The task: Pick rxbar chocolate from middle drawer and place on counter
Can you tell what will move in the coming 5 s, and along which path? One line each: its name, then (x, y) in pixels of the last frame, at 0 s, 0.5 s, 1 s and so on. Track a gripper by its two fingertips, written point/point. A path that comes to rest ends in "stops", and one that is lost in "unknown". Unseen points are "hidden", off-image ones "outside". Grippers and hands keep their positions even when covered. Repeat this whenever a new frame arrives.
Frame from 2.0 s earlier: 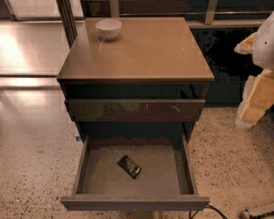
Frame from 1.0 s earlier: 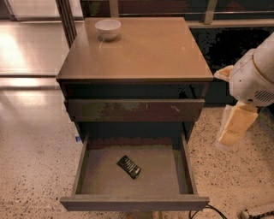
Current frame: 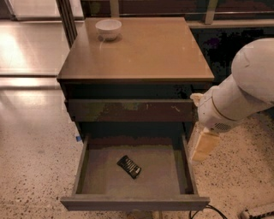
robot gripper with yellow fingers: (193, 162)/(191, 96) (190, 164)/(184, 102) (179, 169)/(170, 110) (172, 176)/(160, 121) (169, 178)/(156, 125) (165, 178)/(153, 126) (155, 178)/(145, 129) (144, 179)/(138, 132) (139, 180)/(136, 135) (136, 180)/(134, 137) (131, 180)/(133, 138)

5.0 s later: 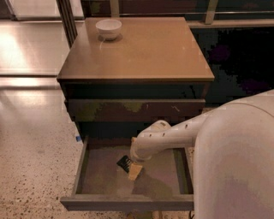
robot gripper with yellow fingers: (131, 180)/(133, 138) (127, 183)/(130, 142) (128, 184)/(131, 143) (127, 185)/(130, 143) (126, 185)/(129, 144) (128, 186)/(132, 145) (129, 187)/(133, 147) (129, 189)/(133, 148) (129, 188)/(132, 148) stops

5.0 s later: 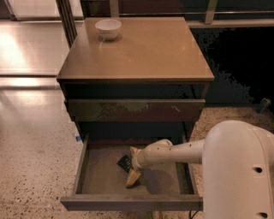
black rxbar chocolate bar: (129, 167) (129, 167) (129, 167) (129, 167) (129, 167) (130, 168) (131, 171) (130, 169) (131, 165) (132, 157) (134, 142)
robot gripper with yellow fingers: (128, 187)/(131, 148) (128, 186)/(131, 148) (128, 186)/(131, 149) (128, 185)/(131, 150) (127, 183)/(129, 152) (126, 180)/(127, 155) (126, 176)/(127, 162) (126, 175)/(126, 161) (126, 172)/(126, 157) (127, 163)/(127, 148) (128, 148)/(128, 132)

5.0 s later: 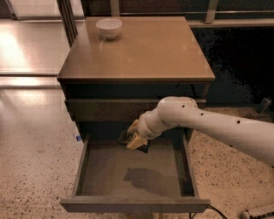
black rxbar chocolate bar: (134, 142) (135, 134) (135, 133) (134, 118) (132, 98) (131, 84) (131, 83) (130, 69) (132, 59) (136, 50) (141, 41)
robot gripper with yellow fingers: (128, 148)/(128, 132) (129, 140)/(129, 124) (129, 139)/(129, 123) (127, 125)/(125, 109) (124, 106)/(122, 88) (124, 91)/(121, 73) (123, 90)/(120, 72) (124, 77)/(119, 59) (126, 67)/(121, 50) (130, 56)/(126, 42) (136, 46)/(133, 32)

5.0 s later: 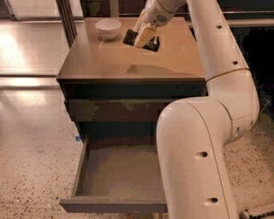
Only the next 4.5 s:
black rxbar chocolate bar: (141, 41) (143, 40) (146, 39) (144, 44) (142, 50) (141, 56) (140, 61) stops
robot gripper with yellow fingers: (136, 46)/(133, 32) (138, 45)/(136, 31) (140, 44)/(139, 30) (138, 49)/(138, 35) (137, 54)/(137, 40) (135, 60)/(135, 46) (134, 65)/(134, 51) (134, 65)/(134, 52) (135, 67)/(136, 47) (136, 70)/(139, 40)

